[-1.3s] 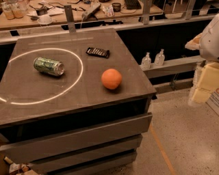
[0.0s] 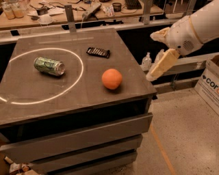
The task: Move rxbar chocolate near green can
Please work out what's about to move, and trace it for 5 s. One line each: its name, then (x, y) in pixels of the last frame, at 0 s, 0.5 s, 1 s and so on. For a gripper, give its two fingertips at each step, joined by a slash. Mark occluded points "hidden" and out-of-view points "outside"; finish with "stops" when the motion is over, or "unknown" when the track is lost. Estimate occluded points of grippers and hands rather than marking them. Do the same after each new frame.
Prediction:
black chocolate rxbar: (98, 53) (98, 53) (98, 53) (98, 53) (98, 53) (98, 53) (98, 53) (98, 53) (96, 53) (92, 53) (89, 54)
robot gripper: (149, 78)/(151, 36) (131, 71)/(133, 35) (131, 72)/(134, 37) (126, 67)/(133, 34) (120, 63)/(130, 33) (113, 61)/(123, 34) (107, 64)/(116, 38) (103, 62)/(111, 40) (99, 60)/(106, 43) (97, 58)/(100, 45) (94, 55)/(95, 48)

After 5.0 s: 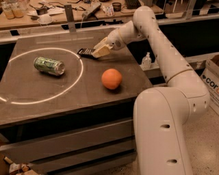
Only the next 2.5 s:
black chocolate rxbar: (89, 54) (83, 56) (79, 62) (80, 65) (81, 68) (81, 68)
robot gripper: (94, 55)/(95, 48) (89, 57)/(89, 50) (86, 61)/(85, 54) (86, 64)/(84, 58) (87, 67)/(84, 59) (95, 67)/(91, 48)

